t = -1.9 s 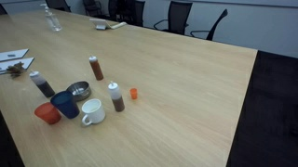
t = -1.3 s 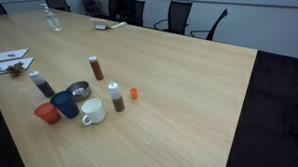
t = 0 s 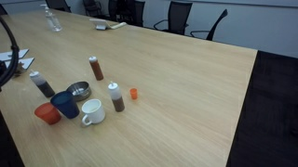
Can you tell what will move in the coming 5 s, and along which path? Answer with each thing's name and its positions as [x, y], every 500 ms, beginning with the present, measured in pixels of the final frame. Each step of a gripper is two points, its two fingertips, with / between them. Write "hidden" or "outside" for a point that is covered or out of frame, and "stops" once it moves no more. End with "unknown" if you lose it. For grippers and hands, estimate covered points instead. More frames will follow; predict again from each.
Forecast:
gripper: outside outside outside outside/[27, 89] [4, 109]/[34, 92] [8, 114]/[38, 98] [5, 126]/[36, 112] [9, 127]/[38, 114] [20, 125]/[48, 114] [28, 125]/[54, 114] [29, 120]/[54, 110]

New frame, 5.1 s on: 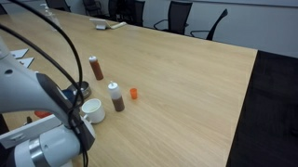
red plastic cup: [47, 116] [45, 116] [44, 116] [46, 115] [48, 113] [48, 112] [47, 112] [45, 110] [42, 108] [40, 104] [44, 96]
dark blue plastic cup: [67, 103] [67, 102] [67, 102] [69, 101] [70, 99] stops
gripper: [29, 120]/[54, 110] [25, 119]/[51, 110] [26, 119]/[51, 110] [30, 115]/[55, 108] [34, 112]/[58, 108] [34, 112]/[56, 108] [33, 112]/[55, 108] [29, 109]/[52, 104] [24, 104]/[48, 101] [25, 106]/[50, 104] [33, 93]/[57, 93]

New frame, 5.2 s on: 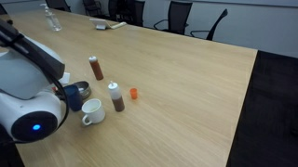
red plastic cup: [46, 92] [33, 88] hidden [40, 82] [50, 80] [67, 75] [70, 73] [79, 68] [82, 76] [85, 84] [86, 86]
gripper: [32, 91]/[56, 93] [18, 89]/[45, 90] [9, 82]/[38, 84] [22, 78]/[48, 80] [30, 76]/[55, 77] [51, 71]/[75, 71] [55, 71]/[76, 70] [67, 66]/[86, 63] [72, 72]/[88, 68] [77, 86]/[90, 80] [75, 89]/[87, 83]

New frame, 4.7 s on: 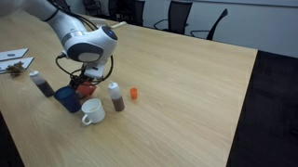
red plastic cup: [86, 88] [87, 83] [86, 81] [86, 79] [86, 77] [88, 79] [81, 75] [78, 73] [78, 75] stops
gripper: [76, 90]/[89, 84] [77, 86]/[88, 80] [77, 84]/[88, 78] [76, 81]/[88, 75] [76, 81]/[88, 74] [77, 82]/[89, 76] [73, 78]/[85, 71] [76, 81]/[88, 74] [73, 82]/[85, 74] [71, 82]/[83, 74] [69, 82]/[80, 73]

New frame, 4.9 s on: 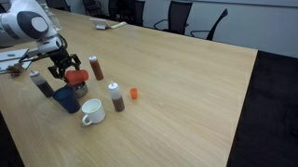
red plastic cup: [77, 77] [80, 75] [82, 72] [83, 74] [84, 76] [86, 69] [92, 64] hidden hidden hidden hidden
gripper: [69, 82]/[80, 73] [73, 80]/[82, 71] [76, 78]/[84, 69] [72, 78]/[81, 69] [76, 81]/[86, 73] [77, 72]/[89, 64] [83, 65]/[96, 58] [85, 70]/[99, 64] [82, 69]/[96, 63] [82, 72]/[96, 67] [78, 73]/[93, 69]

